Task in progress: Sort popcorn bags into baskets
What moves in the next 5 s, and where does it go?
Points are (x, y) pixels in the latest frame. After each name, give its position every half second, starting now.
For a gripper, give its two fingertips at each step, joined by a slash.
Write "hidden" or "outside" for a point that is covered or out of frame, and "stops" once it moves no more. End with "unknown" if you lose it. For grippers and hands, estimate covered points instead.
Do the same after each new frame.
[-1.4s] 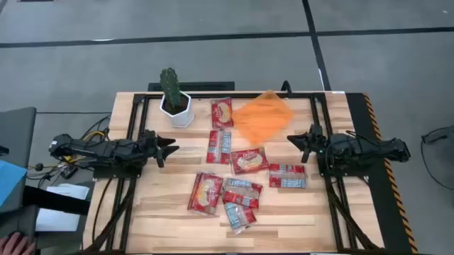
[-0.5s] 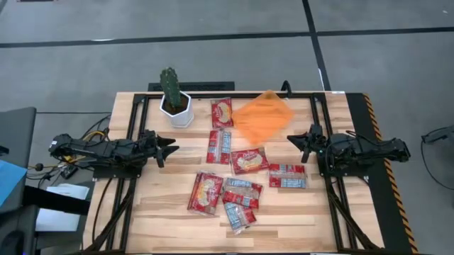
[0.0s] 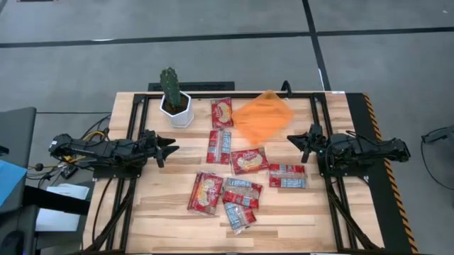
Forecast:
red and blue popcorn bag: (287, 176) (287, 176) (287, 176) (287, 176) (287, 176) (287, 176) (287, 176) (287, 176) (288, 177) (282, 174) (269, 147)
robot's left gripper: (176, 140)/(178, 146) (176, 140)/(178, 146) (173, 132)/(175, 135) (170, 127)/(170, 127) (171, 129)/(168, 131) (172, 131)/(168, 133) (173, 131)/(171, 133) (174, 133)/(172, 135) stops
robot's right gripper: (287, 137)/(287, 136) (287, 137)/(287, 136) (287, 136)/(287, 136) (301, 118)/(300, 117) (290, 128)/(293, 119) (294, 165)/(298, 154) (288, 178)/(289, 166) (287, 177)/(288, 166) (288, 171)/(288, 170) (281, 165)/(281, 165) (271, 143)/(271, 142)

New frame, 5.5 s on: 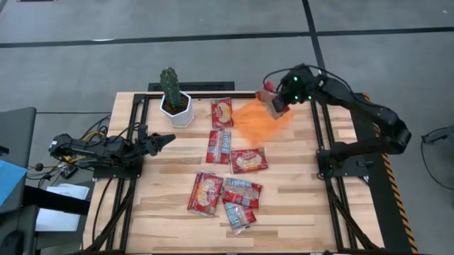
red and blue popcorn bag: (272, 101) (270, 108) (270, 113) stops
red popcorn bag with logo: (249, 161) (249, 161) (249, 161) (249, 161) (249, 161) (248, 161) (249, 158) (253, 141) (258, 125) (258, 121) (255, 124)
robot's right gripper: (276, 98)/(276, 98) (271, 104)/(272, 104) (274, 105)/(280, 103) (268, 137)/(274, 134) (264, 153)/(273, 152) (257, 161)/(264, 160) (261, 164)/(261, 164) (256, 148)/(256, 148) (264, 120)/(264, 120) (261, 121)/(261, 121) (263, 125)/(265, 125)

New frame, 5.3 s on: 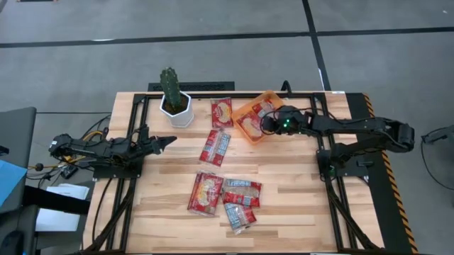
red and blue popcorn bag: (242, 193) (242, 193) (242, 193) (243, 193) (245, 193) (247, 193) (250, 169) (265, 117) (269, 115) stops
robot's right gripper: (261, 125)/(265, 126) (256, 167)/(260, 164) (255, 206)/(254, 195) (251, 211)/(248, 194) (255, 198)/(259, 188) (258, 197)/(258, 196) (255, 176)/(256, 176) (273, 121)/(273, 120) (271, 115)/(271, 115) (271, 116)/(273, 115) (272, 119)/(278, 114)

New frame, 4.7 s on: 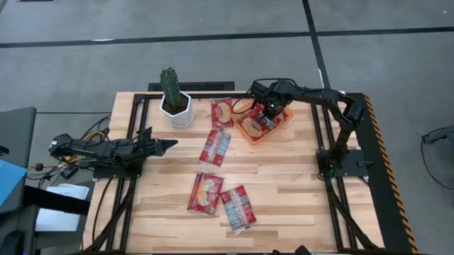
red popcorn bag with logo: (222, 113) (222, 113) (222, 113) (222, 113) (222, 113) (222, 113) (222, 113) (222, 131) (219, 153) (218, 160) (218, 160)
red and blue popcorn bag: (215, 147) (215, 147) (215, 147) (215, 147) (215, 147) (215, 147) (215, 147) (213, 163) (207, 186) (204, 197) (204, 197)
red popcorn bag with logo: (207, 193) (207, 193) (207, 193) (207, 193) (207, 193) (207, 193) (207, 193) (205, 203) (200, 229) (197, 242) (197, 242)
red popcorn bag with logo: (204, 193) (204, 193) (204, 193) (204, 193) (204, 193) (204, 193) (204, 193) (201, 203) (195, 229) (192, 243) (192, 243)
robot's left gripper: (176, 140)/(177, 141) (176, 140)/(177, 141) (175, 139)/(177, 139) (179, 143)/(179, 143) (196, 137)/(196, 137) (231, 125)/(231, 125) (224, 112)/(224, 112) (218, 132)/(218, 132) (220, 164)/(220, 164) (193, 154)/(193, 154) (155, 196)/(155, 196)
robot's right gripper: (272, 117)/(275, 115) (263, 115)/(269, 110) (222, 114)/(223, 114) (224, 108)/(224, 108) (258, 87)/(258, 87) (276, 84)/(277, 84) (287, 85)/(287, 85) (286, 85)/(287, 85) (277, 104)/(278, 104) (259, 160)/(263, 153) (240, 204)/(241, 197)

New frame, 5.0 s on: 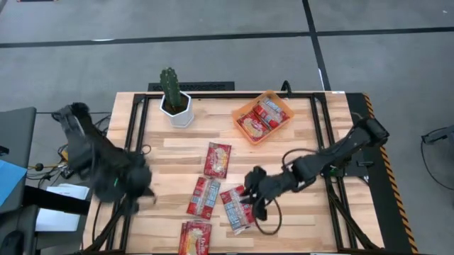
red popcorn bag with logo: (218, 160) (218, 160) (218, 160) (218, 159) (219, 154) (220, 143) (222, 133) stops
red and blue popcorn bag: (204, 197) (204, 197) (204, 197) (204, 196) (207, 190) (209, 177) (210, 165) stops
red popcorn bag with logo: (197, 242) (197, 242) (198, 242) (199, 240) (207, 227) (212, 212) (216, 198) (217, 195) (218, 195) (222, 196) (223, 197)
red popcorn bag with logo: (192, 243) (192, 243) (192, 243) (194, 241) (202, 233) (206, 220) (211, 207) (212, 204) (212, 205) (215, 206) (218, 208)
robot's left gripper: (155, 196)/(155, 196) (159, 246)/(159, 246) outside outside (205, 248)/(205, 248) (224, 223)/(224, 223) (196, 196)/(196, 196) (203, 203)/(209, 208) (206, 193)/(213, 198) (213, 198)/(219, 201) (215, 197)/(221, 201)
robot's right gripper: (240, 204)/(241, 197) (230, 238)/(229, 233) (234, 245)/(233, 240) (235, 247)/(233, 242) (234, 247)/(234, 241) (239, 237)/(240, 232) (223, 212)/(230, 203) (226, 196)/(235, 190) (225, 192)/(234, 187) (225, 187)/(233, 182) (222, 191)/(230, 186)

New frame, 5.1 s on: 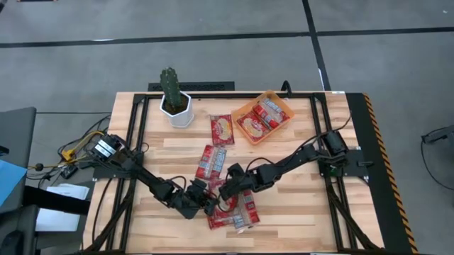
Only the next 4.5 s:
red popcorn bag with logo: (223, 198) (224, 199) (240, 170) (258, 124) (258, 118) (253, 124) stops
robot's left gripper: (216, 197)/(221, 200) (216, 198)/(221, 202) (216, 198)/(218, 203) (205, 173)/(207, 179) (206, 159)/(210, 162) (205, 159)/(209, 162) (201, 160)/(206, 164) (200, 175)/(204, 182) (207, 205)/(210, 214) (232, 214)/(234, 220)
robot's right gripper: (222, 191)/(230, 187) (226, 190)/(226, 189) (240, 163)/(240, 163) (258, 112)/(258, 111) (253, 107)/(253, 106) (249, 116)/(250, 115) (251, 107)/(255, 103) (266, 136)/(270, 132) (265, 190)/(270, 187) (254, 205)/(258, 203)

